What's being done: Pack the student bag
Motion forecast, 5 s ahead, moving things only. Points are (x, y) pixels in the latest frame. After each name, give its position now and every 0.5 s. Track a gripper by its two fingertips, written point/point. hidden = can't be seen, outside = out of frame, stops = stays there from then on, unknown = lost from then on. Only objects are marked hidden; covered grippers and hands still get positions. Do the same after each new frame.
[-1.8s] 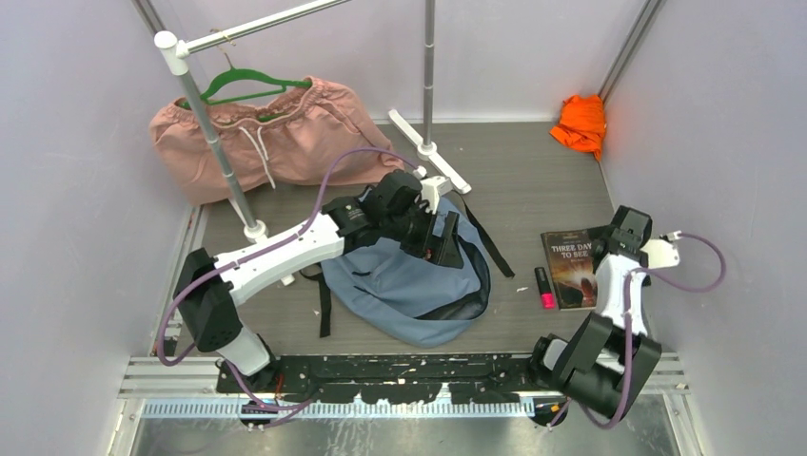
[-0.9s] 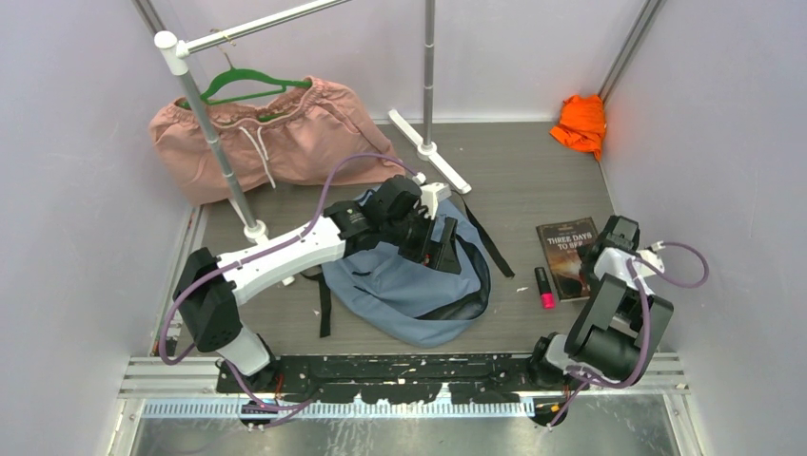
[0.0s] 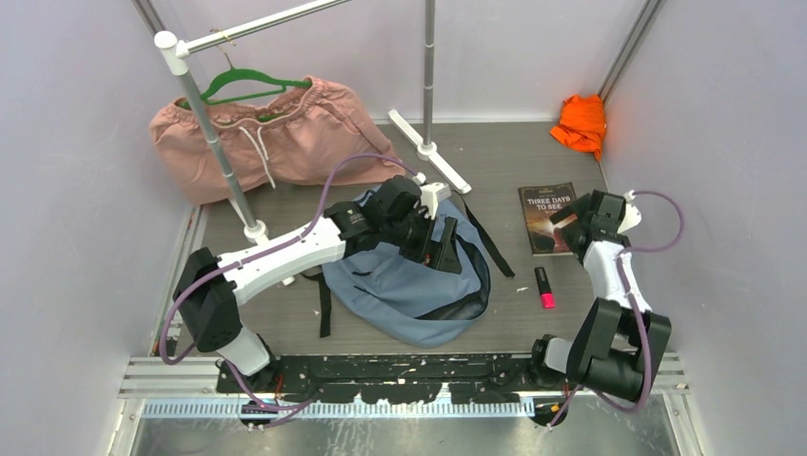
dark paperback book: (552, 219) (552, 220) (552, 220) (540, 216) (530, 213) (525, 213) stops
robot's left gripper: (434, 260)/(460, 269) (434, 260)/(460, 270) (429, 265)/(453, 276) (430, 266)/(454, 277) (429, 263)/(454, 274) (463, 209)/(489, 218) (485, 186)/(510, 193) (485, 189)/(508, 197) (485, 188)/(509, 197) (492, 196)/(515, 205) (498, 206)/(521, 221)
robot's right gripper: (556, 222)/(577, 252) (568, 197)/(589, 225) (566, 194)/(589, 219) (544, 188)/(567, 210) (515, 170)/(539, 189) (529, 169)/(555, 192) (535, 226)/(557, 255) (544, 219)/(565, 250) stops

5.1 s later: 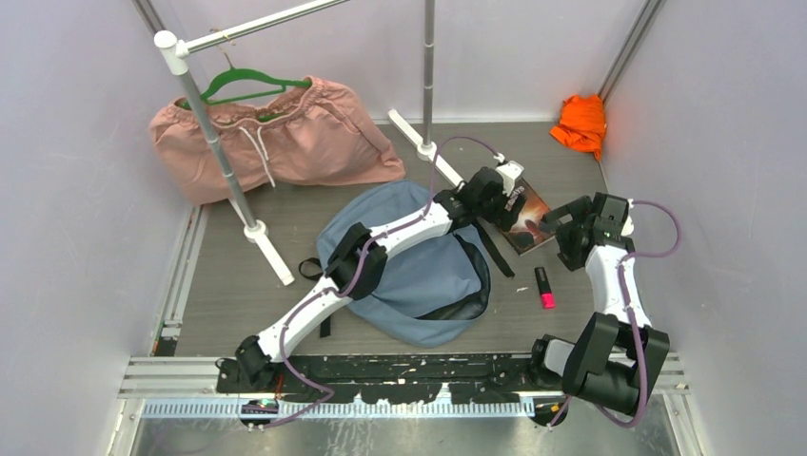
robot's left gripper: (491, 201)/(515, 218) (474, 184)/(500, 201) (478, 196)/(504, 211) (485, 201)/(510, 216) (489, 208)/(513, 224) (485, 206)/(509, 222) (483, 207)/(508, 219) (484, 209)/(507, 219) (491, 211)/(509, 212) (497, 209)/(515, 210) (517, 189)/(531, 190)
robot's right gripper: (544, 220)/(559, 253) (542, 225)/(558, 258) (540, 225)/(555, 258) (542, 225)/(557, 258) (547, 235)/(561, 268) (551, 218)/(562, 250) (548, 210)/(558, 241) (549, 208)/(559, 238) (555, 203)/(566, 233) (557, 202)/(569, 232) (549, 197)/(563, 225)

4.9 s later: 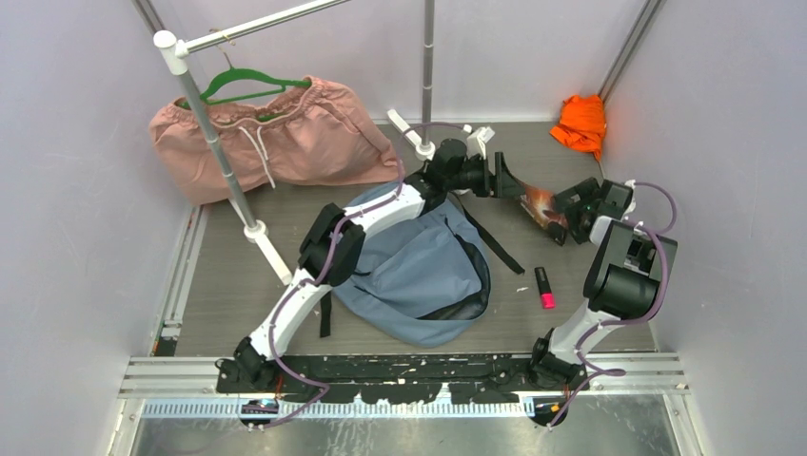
dark paperback book: (535, 207) (534, 210) (524, 209) (515, 211) (511, 217) (507, 222) (498, 225) (495, 224) (484, 220) (458, 192) (447, 202)
robot's left gripper: (512, 193)/(527, 194) (564, 213)/(574, 217) (530, 229)/(542, 229) (505, 228)/(522, 230) (497, 224)/(517, 227) (493, 217)/(515, 216) (492, 212)/(513, 210) (481, 219)/(500, 218) (473, 218)/(476, 218) (424, 173)/(425, 173) (413, 194)/(414, 195)
robot's right gripper: (551, 198)/(565, 226) (521, 198)/(534, 225) (514, 207)/(526, 235) (508, 213)/(520, 241) (501, 213)/(514, 241) (500, 213)/(513, 241) (499, 213)/(513, 241) (498, 213)/(511, 241) (501, 208)/(515, 237) (499, 180)/(507, 202) (504, 183)/(490, 196)

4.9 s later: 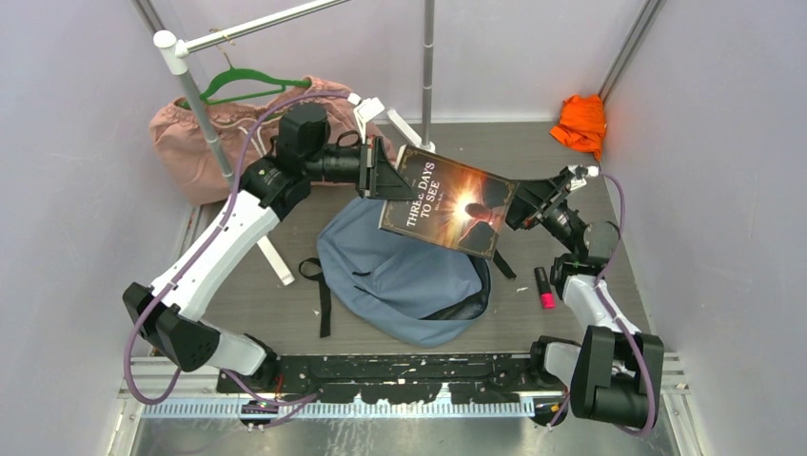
dark paperback book: (449, 202) (435, 204) (436, 197) (441, 196) (448, 195) (514, 203) (567, 250) (554, 265) (520, 268) (486, 272) (473, 274)
robot's left gripper: (416, 193)/(417, 193) (402, 196)/(403, 196) (404, 188)/(405, 188) (409, 188)/(410, 187) (401, 188)/(411, 185) (378, 219)/(404, 235) (445, 283)/(471, 320) (445, 283)/(459, 303) (419, 223)/(420, 224) (426, 221)/(427, 222) (432, 217)/(433, 218)
robot's right gripper: (502, 181)/(489, 196) (508, 184)/(492, 192) (501, 192)/(484, 198) (465, 209)/(459, 211) (452, 205)/(451, 207) (520, 222)/(523, 225) (571, 265)/(575, 268) (569, 268)/(573, 272) (529, 268)/(532, 270) (490, 282)/(492, 284) (479, 280)/(480, 283)

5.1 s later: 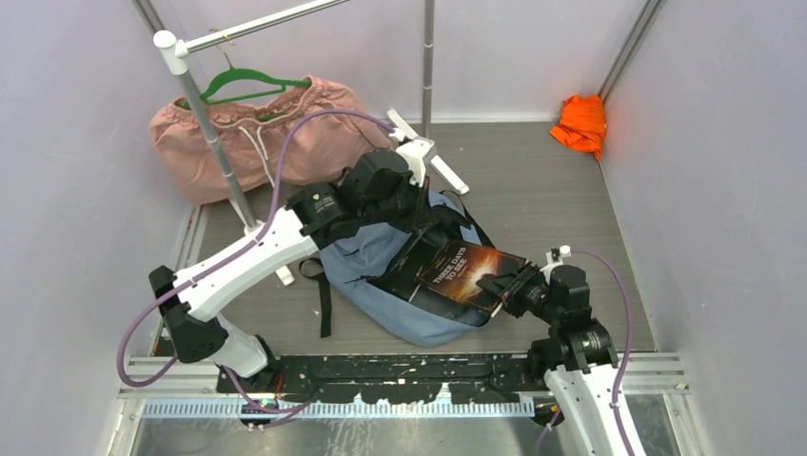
dark paperback book: (470, 276) (449, 268) (431, 263) (414, 258) (402, 256) (402, 258) hidden hidden hidden hidden hidden
robot's left gripper: (433, 218)/(434, 219) (441, 222)/(442, 222) (443, 224)/(444, 225) (431, 221)/(433, 222) (419, 210)/(420, 210) (426, 235)/(427, 235) (451, 291)/(472, 303) (354, 263)/(382, 268) (347, 296)/(363, 297) (354, 288)/(363, 288) (367, 289)/(368, 289)
robot's right gripper: (478, 282)/(479, 285) (459, 275)/(460, 278) (412, 254)/(414, 257) (412, 245)/(429, 264) (446, 266)/(475, 285) (522, 256)/(554, 283) (529, 239)/(556, 270) (466, 243)/(499, 258) (460, 244)/(493, 259) (466, 245)/(499, 261) (465, 248)/(496, 264)

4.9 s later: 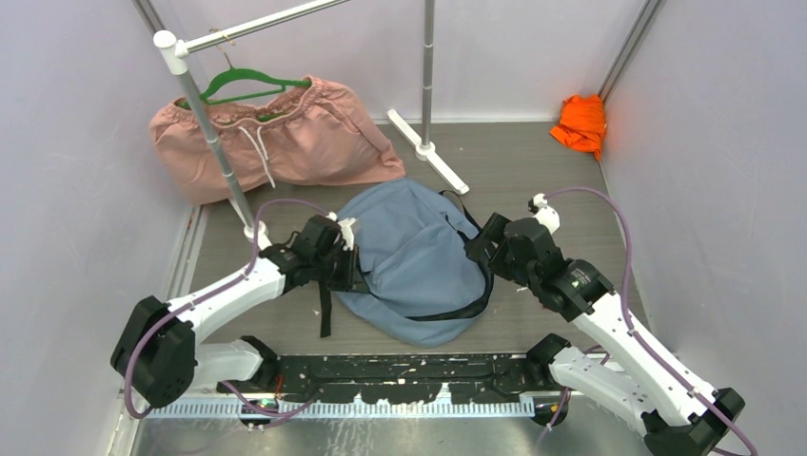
robot's left gripper: (366, 289)/(367, 289) (394, 304)/(395, 305) (414, 317)/(415, 317) (418, 321)/(418, 322) (413, 328)/(414, 329) (408, 327)/(409, 328) (408, 327)/(409, 327) (400, 315)/(418, 339) (374, 312)/(399, 309) (388, 328)/(411, 315) (399, 322)/(407, 315)
robot's right gripper: (467, 246)/(499, 263) (432, 267)/(462, 279) (422, 290)/(445, 297) (417, 299)/(424, 303) (408, 314)/(418, 320) (396, 314)/(406, 323) (401, 322)/(411, 330) (404, 330)/(404, 330) (419, 334)/(419, 334) stops

